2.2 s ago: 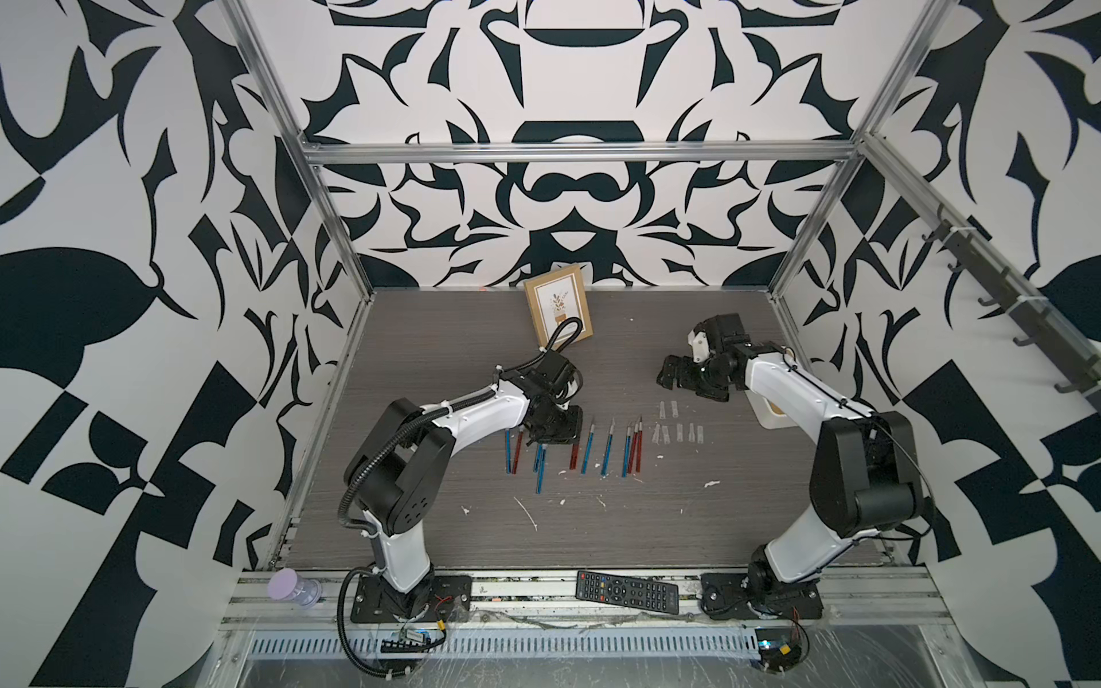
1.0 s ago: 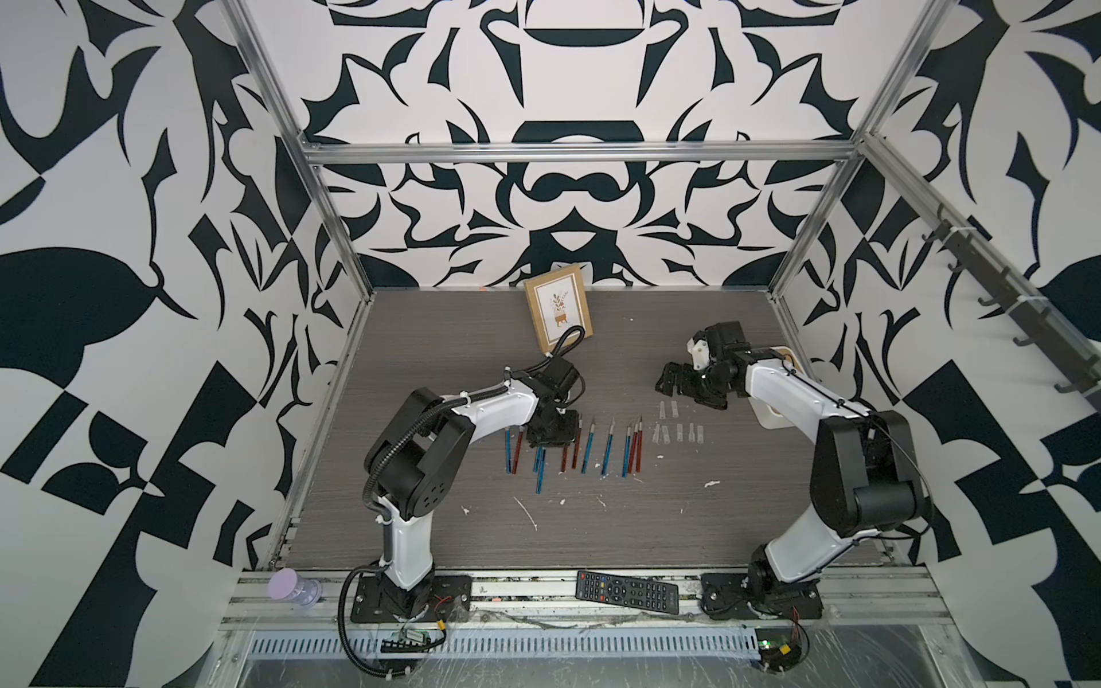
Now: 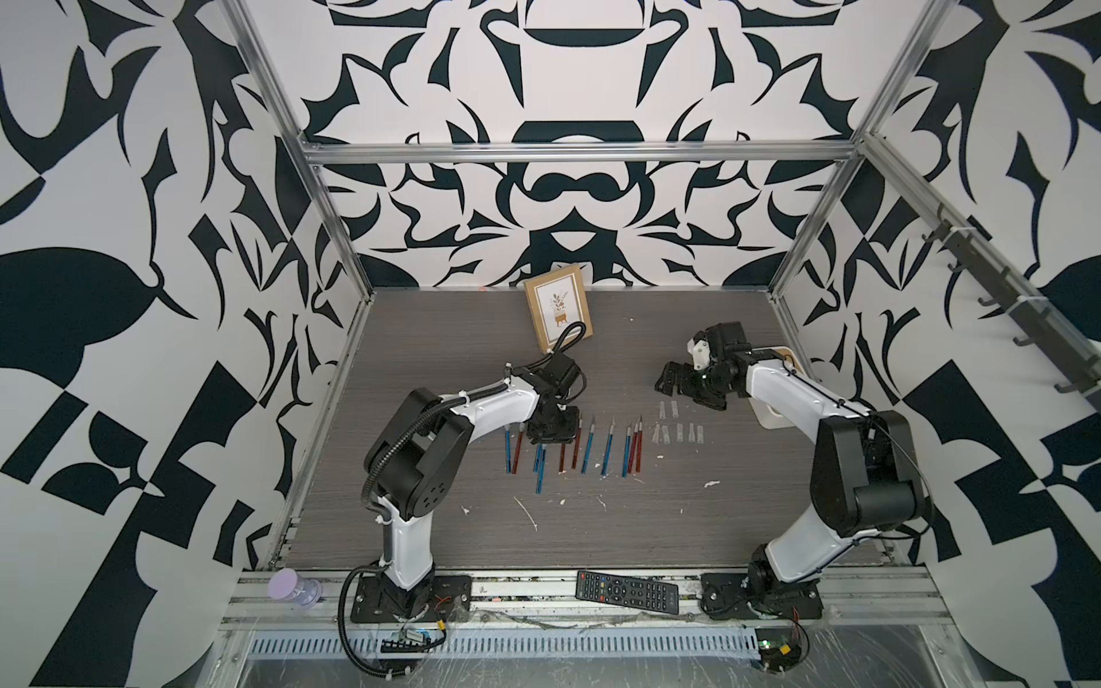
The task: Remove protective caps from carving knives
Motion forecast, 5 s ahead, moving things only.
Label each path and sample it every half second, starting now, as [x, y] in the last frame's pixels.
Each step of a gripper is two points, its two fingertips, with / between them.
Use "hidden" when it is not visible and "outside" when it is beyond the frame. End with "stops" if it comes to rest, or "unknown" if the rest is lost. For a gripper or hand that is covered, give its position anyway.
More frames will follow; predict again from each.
blue carving knife: [542, 468] [542, 468] [542, 468] [542, 468] [542, 468] [542, 468] [542, 468] [546, 464] [559, 446] [576, 433] [584, 432]
clear plastic cap: [544, 445] [544, 445] hidden hidden hidden hidden hidden hidden [568, 406] [578, 403] [586, 402]
robot's left gripper: [561, 439]/[572, 440] [543, 428]/[581, 429] [529, 431]/[569, 436] [537, 453]/[554, 455] [540, 458]/[551, 459] [540, 461]/[549, 462] [541, 463]/[548, 464] [543, 463]/[546, 463] [557, 440]/[560, 440] [581, 428]/[583, 427] [585, 427]/[588, 427]
robot's right gripper: [656, 387]/[693, 398] [655, 386]/[691, 398] [655, 383]/[691, 396] [654, 382]/[690, 394] [654, 385]/[690, 398] [653, 385]/[689, 397] [653, 385]/[689, 397] [653, 385]/[689, 397] [653, 382]/[686, 394] [623, 376]/[647, 385] [596, 383]/[610, 390]

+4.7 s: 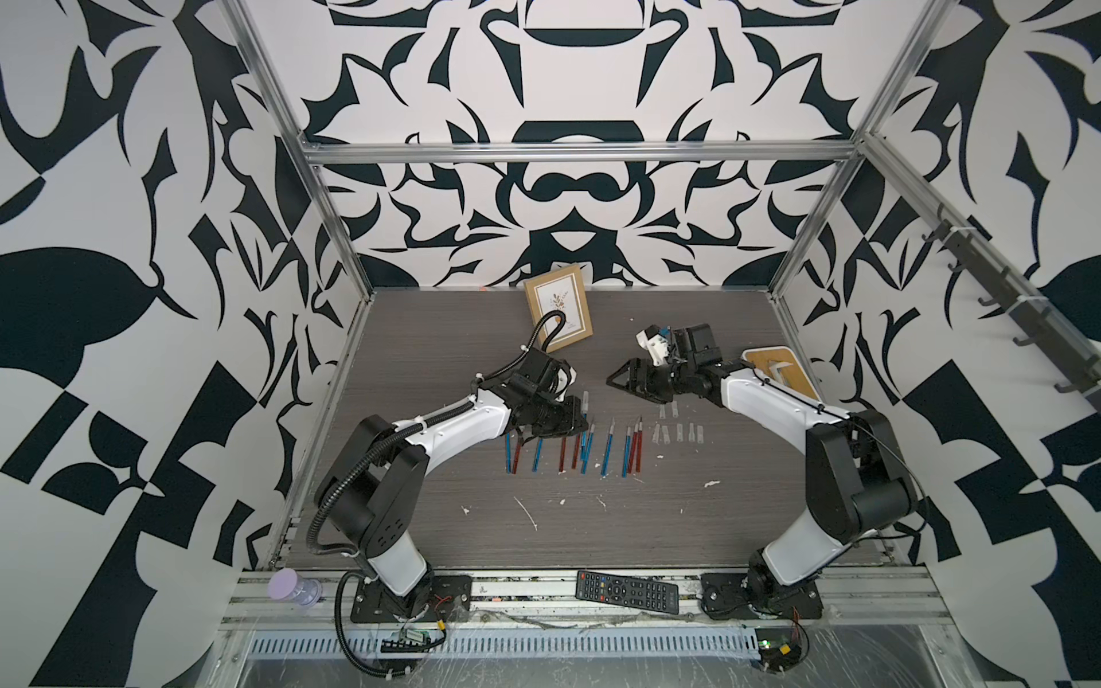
clear plastic cap: [585, 401] [587, 402] [587, 402] [587, 402] [584, 401] [583, 391] [601, 374] [646, 382] [680, 393] [687, 406] [690, 408]
robot's right gripper: [608, 381]/[627, 389] [589, 389]/[601, 396] [581, 395]/[590, 401] [580, 399]/[585, 402] [578, 398]/[581, 400] [581, 389]/[584, 391] [597, 368]/[599, 371] [645, 366]/[648, 369] [682, 394]/[688, 397] [687, 407]/[694, 409] [686, 408]/[694, 411]

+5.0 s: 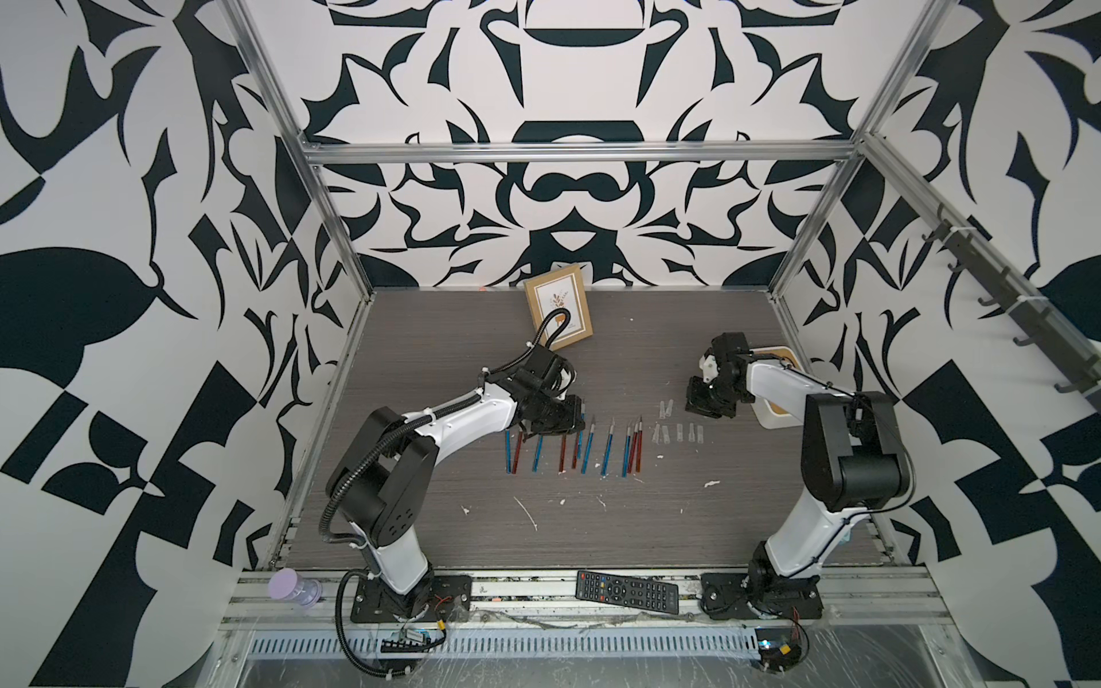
blue carving knife: [581, 432] [581, 432] [576, 433] [567, 438] [558, 442] stops
robot's left gripper: [580, 427]/[583, 427] [580, 427]/[583, 427] [576, 428]/[579, 428] [563, 434]/[566, 434] [553, 441]/[556, 441] [551, 444]/[556, 444] [549, 443]/[560, 443] [547, 438]/[564, 438] [527, 429]/[569, 430] [519, 432]/[550, 435] [527, 439]/[543, 441]
robot's right gripper: [686, 408]/[694, 411] [684, 406]/[695, 410] [675, 392]/[708, 403] [671, 385]/[708, 398] stops

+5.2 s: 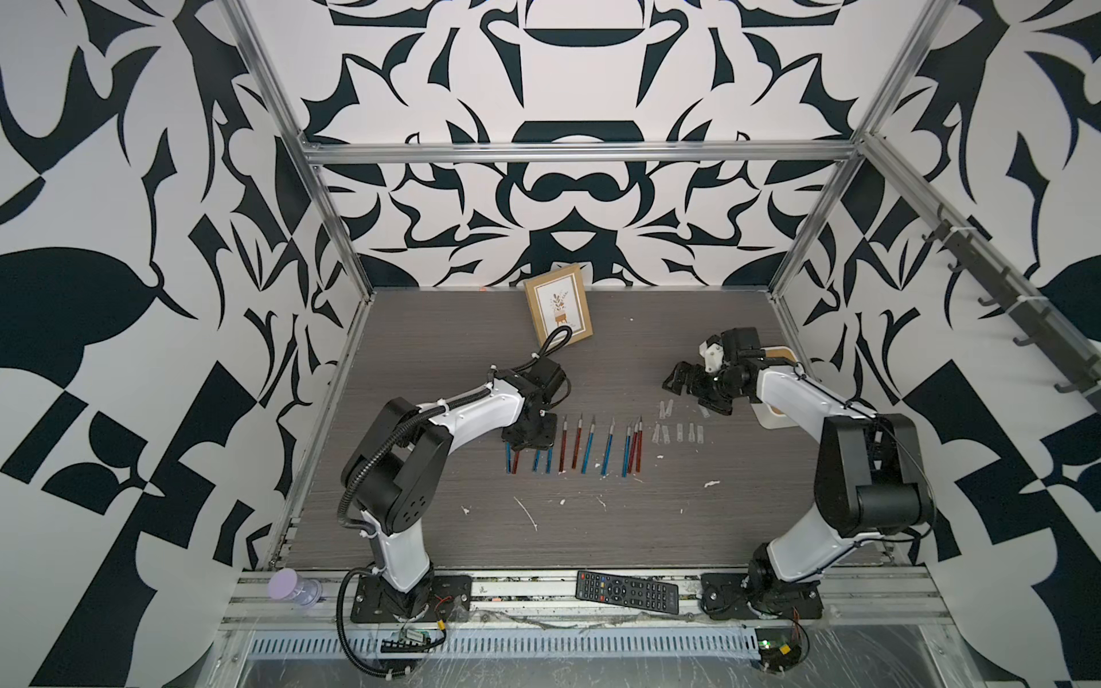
blue carving knife: [538, 445] [538, 445] [537, 445] [538, 443] [551, 414] [568, 409] [577, 417] stops
clear plastic cap: hidden hidden hidden hidden [556, 384] [570, 380] [581, 390] stops
robot's left gripper: [528, 442]/[543, 444] [530, 446]/[542, 447] [534, 449]/[542, 450] [537, 449]/[540, 450] [553, 424]/[556, 424] [569, 415]/[572, 414] [577, 424]/[580, 424] stops
robot's right gripper: [664, 386]/[698, 401] [663, 387]/[697, 402] [663, 387]/[697, 402] [663, 387]/[697, 402] [660, 386]/[692, 401] [622, 378]/[651, 387] [589, 379]/[608, 383] [583, 381]/[596, 385] [577, 384]/[586, 387] [574, 388]/[580, 391] [573, 386]/[576, 388]

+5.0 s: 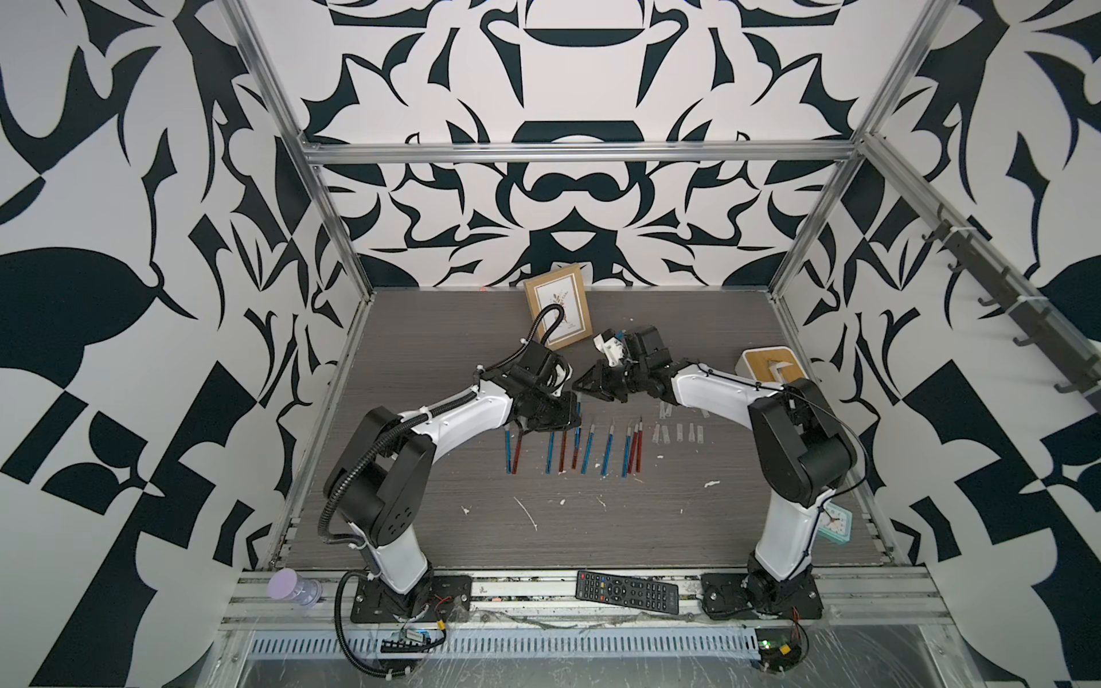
clear plastic cap: [578, 392] [576, 391] [576, 385] [605, 387] [643, 392] [682, 397] [686, 408] stops
robot's right gripper: [573, 386]/[576, 388] [573, 386]/[576, 388] [576, 382]/[579, 384] [594, 358]/[597, 361] [635, 358]/[638, 360] [683, 390]/[687, 393] [685, 406]/[690, 408] [680, 403]/[686, 406] [680, 404]/[687, 407] [679, 402]/[687, 405] [671, 384]/[692, 393]

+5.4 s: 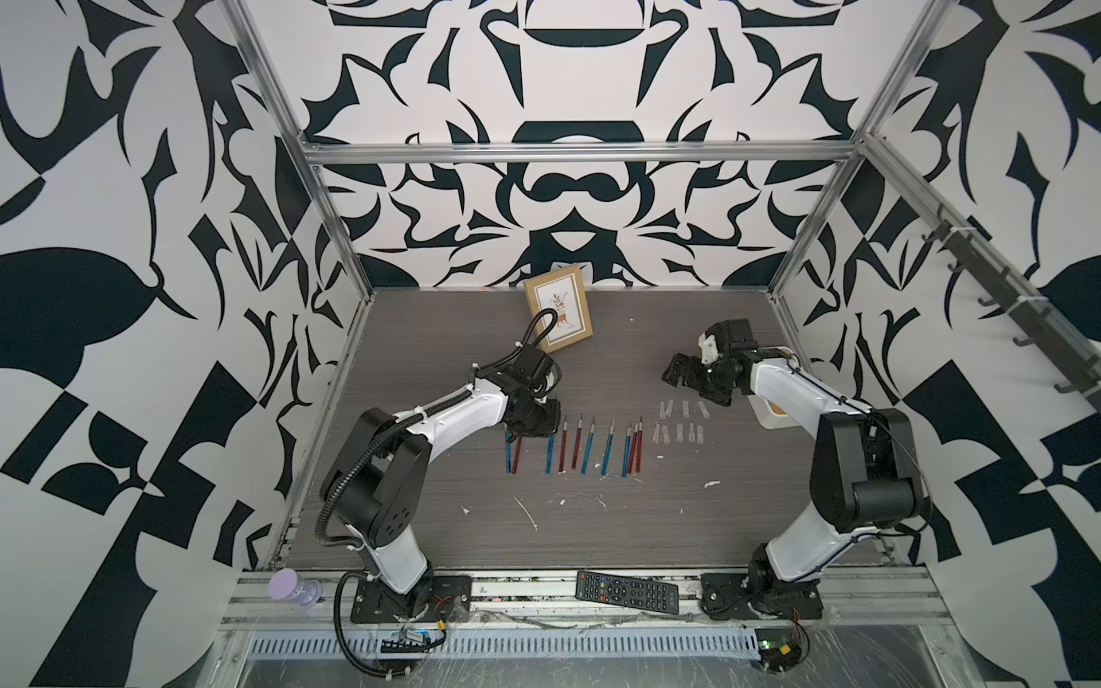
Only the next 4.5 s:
robot's left gripper: [551, 430]/[554, 430] [538, 437]/[542, 438] [538, 443]/[541, 443] [537, 445]/[541, 445] [535, 444]/[544, 444] [534, 433]/[549, 433] [510, 424]/[553, 427] [501, 428]/[538, 430] [510, 436]/[528, 436] [512, 451]/[526, 451]

